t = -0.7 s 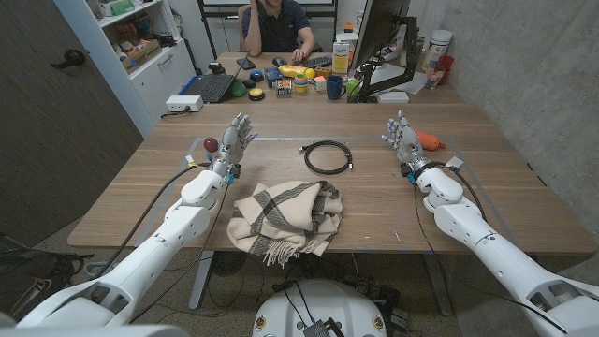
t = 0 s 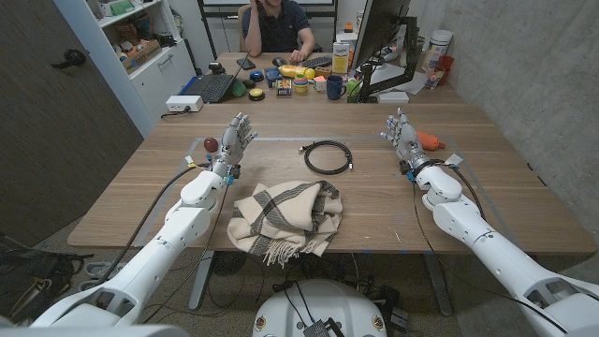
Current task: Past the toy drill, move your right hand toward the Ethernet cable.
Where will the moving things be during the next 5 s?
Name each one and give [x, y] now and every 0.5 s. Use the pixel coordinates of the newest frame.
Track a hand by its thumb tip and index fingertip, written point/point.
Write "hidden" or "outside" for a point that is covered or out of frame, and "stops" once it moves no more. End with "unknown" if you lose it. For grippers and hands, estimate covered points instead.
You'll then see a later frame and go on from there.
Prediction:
right robot hand: [381, 134]/[389, 117] [378, 121]/[386, 103] [375, 108]/[383, 90] [373, 93]/[379, 72] [359, 76]/[366, 61] [334, 75]/[341, 61] [314, 86]/[320, 70] [302, 101]/[306, 83] [298, 117]/[301, 99] [296, 133]/[298, 116] [298, 145]/[295, 127]

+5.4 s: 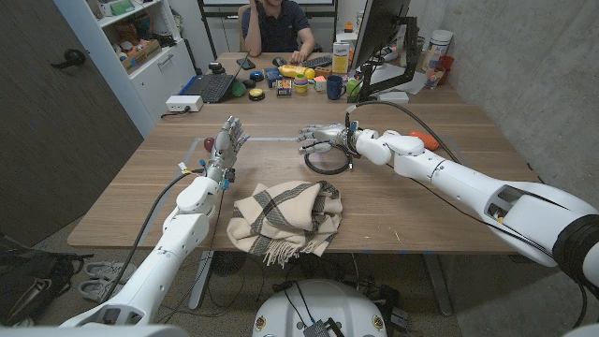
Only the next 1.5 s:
right robot hand: [300, 150]/[298, 139] [304, 152]/[299, 150] stops

